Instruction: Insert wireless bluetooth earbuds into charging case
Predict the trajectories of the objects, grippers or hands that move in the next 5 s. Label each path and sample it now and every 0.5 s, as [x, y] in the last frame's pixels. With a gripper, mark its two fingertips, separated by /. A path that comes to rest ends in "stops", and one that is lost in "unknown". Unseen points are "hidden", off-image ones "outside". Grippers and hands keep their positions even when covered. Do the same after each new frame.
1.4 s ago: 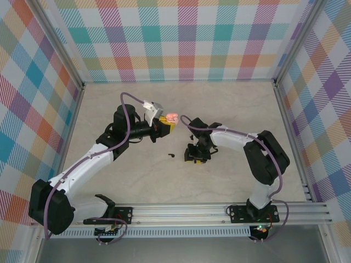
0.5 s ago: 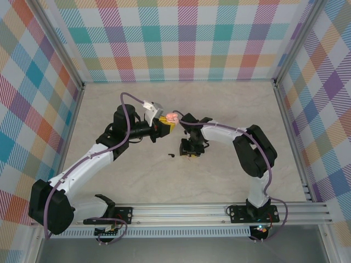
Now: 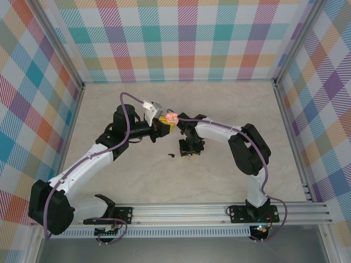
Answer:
pink earbud: [189, 159] [189, 159] [189, 159] [189, 159] [190, 155] [191, 141] stops
robot's right gripper: [186, 154]/[193, 153] [185, 156]/[191, 154] [186, 156]/[191, 155] [187, 156]/[192, 155] [186, 153]/[190, 153] [186, 136]/[190, 136] [190, 136]/[194, 137] stops

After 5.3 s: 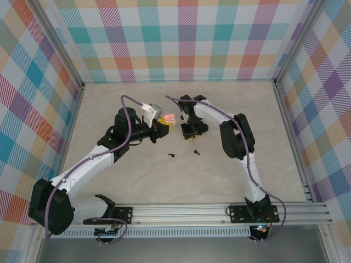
pink charging case: [169, 119] [169, 119] [169, 119] [169, 120] [169, 124] [170, 124] [173, 125] [177, 124] [178, 121] stops
pink earbud: [192, 141] [192, 141] [194, 141] [197, 137] [194, 128] [188, 117] [184, 113] [181, 114] stops
robot's left gripper: [170, 122]/[171, 124] [170, 122]/[171, 124] [170, 122]/[171, 124] [169, 122]/[171, 124] [170, 127]/[172, 128] [171, 127]/[173, 129] [174, 128]/[176, 130] [178, 127]/[180, 128] [180, 123]/[181, 125] [181, 121]/[182, 123] [181, 120]/[182, 122]
robot's right gripper: [190, 138]/[195, 136] [191, 138]/[196, 136] [194, 137]/[197, 136] [198, 136]/[202, 137] [193, 123]/[196, 124] [189, 111]/[192, 113] [185, 107]/[188, 107] [182, 106]/[185, 106] [180, 108]/[183, 107] stops

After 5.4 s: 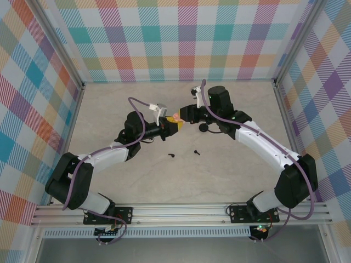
pink charging case: [179, 118] [179, 117] [179, 118] [178, 118] [178, 119] [181, 121] [184, 122] [185, 121] [185, 119] [187, 114] [188, 108]
pink earbud: [179, 116] [179, 116] hidden hidden [180, 117] [183, 119] [186, 120] hidden hidden hidden hidden
robot's left gripper: [181, 120]/[182, 122] [181, 120]/[182, 121] [181, 121]/[182, 122] [179, 120]/[181, 122] [179, 122]/[180, 125] [182, 124]/[183, 126] [184, 125]/[185, 128] [186, 126]/[187, 128] [186, 126]/[187, 128] [186, 116]/[188, 117] [187, 107]/[189, 107]
robot's right gripper: [180, 110]/[183, 109] [180, 112]/[183, 111] [179, 114]/[183, 112] [181, 114]/[188, 112] [193, 111]/[199, 109] [193, 116]/[196, 116] [188, 119]/[190, 118] [188, 118]/[190, 118] [190, 115]/[192, 114] [203, 114]/[206, 114] [206, 121]/[210, 121]

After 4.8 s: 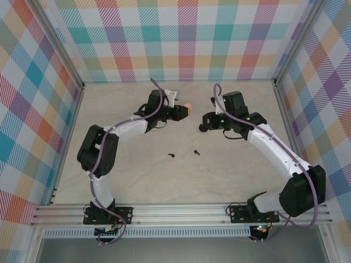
black charging case: [203, 128] [203, 128] [203, 128] [203, 128] [203, 128] [203, 128] [203, 128] [203, 128] [203, 128] [195, 131] [187, 134]
robot's left gripper: [186, 110]/[188, 110] [185, 109]/[187, 108] [185, 111]/[187, 111] [182, 111]/[190, 109] [166, 114]/[177, 113] [156, 116]/[167, 115] [153, 123]/[164, 122] [150, 129]/[160, 128] stops
robot's right gripper: [205, 119]/[208, 119] [207, 122]/[211, 122] [208, 124]/[212, 124] [209, 124]/[213, 124] [210, 127]/[216, 127] [202, 125]/[215, 125] [200, 126]/[213, 125] [200, 125]/[211, 124] [200, 126]/[210, 126] [193, 129]/[201, 127] [182, 134]/[191, 130]

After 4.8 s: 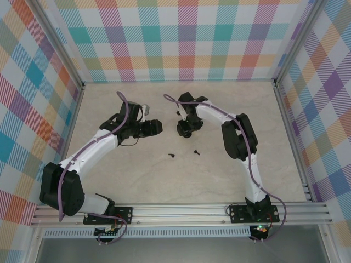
black charging case: [187, 134] [186, 134] [185, 134] [185, 134] [185, 134] [185, 134] [185, 134] [185, 134] [185, 134] [184, 130] [183, 124]
robot's left gripper: [149, 129]/[160, 128] [149, 132]/[160, 130] [162, 130]/[170, 128] [172, 131]/[179, 129] [176, 132]/[181, 130] [179, 131]/[184, 129] [181, 132]/[185, 130] [181, 133]/[186, 131] [183, 134]/[187, 133] [184, 135]/[186, 134] [183, 127]/[185, 126]
robot's right gripper: [184, 133]/[192, 130] [182, 134]/[192, 130] [192, 132]/[201, 132] [189, 132]/[195, 133] [189, 134]/[193, 135] [189, 134]/[192, 135] [189, 134]/[191, 135] [189, 134]/[191, 135] [189, 134]/[191, 135] [189, 133]/[192, 135] [193, 127]/[202, 128]

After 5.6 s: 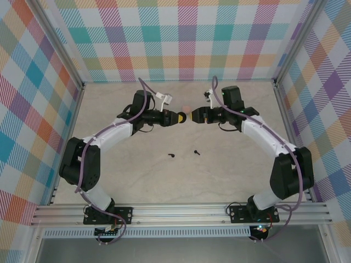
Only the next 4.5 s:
black charging case: [182, 117] [183, 116] [183, 117] [184, 117] [184, 116] [184, 112] [184, 108] [184, 107] [184, 110] [184, 118]
robot's left gripper: [179, 117]/[181, 117] [181, 114]/[182, 116] [183, 116]/[183, 118] [183, 116]/[184, 118] [183, 117]/[184, 119] [184, 110]/[185, 113] [184, 107]/[186, 110] [185, 106]/[186, 107] [184, 109]/[185, 112] [184, 117]/[184, 120]
robot's right gripper: [192, 115]/[199, 114] [190, 114]/[195, 110] [188, 117]/[191, 114] [185, 117]/[187, 115] [186, 117]/[187, 115] [187, 110]/[188, 109] [186, 106]/[188, 105] [187, 104]/[189, 103] [190, 111]/[194, 108] [187, 120]/[192, 115]

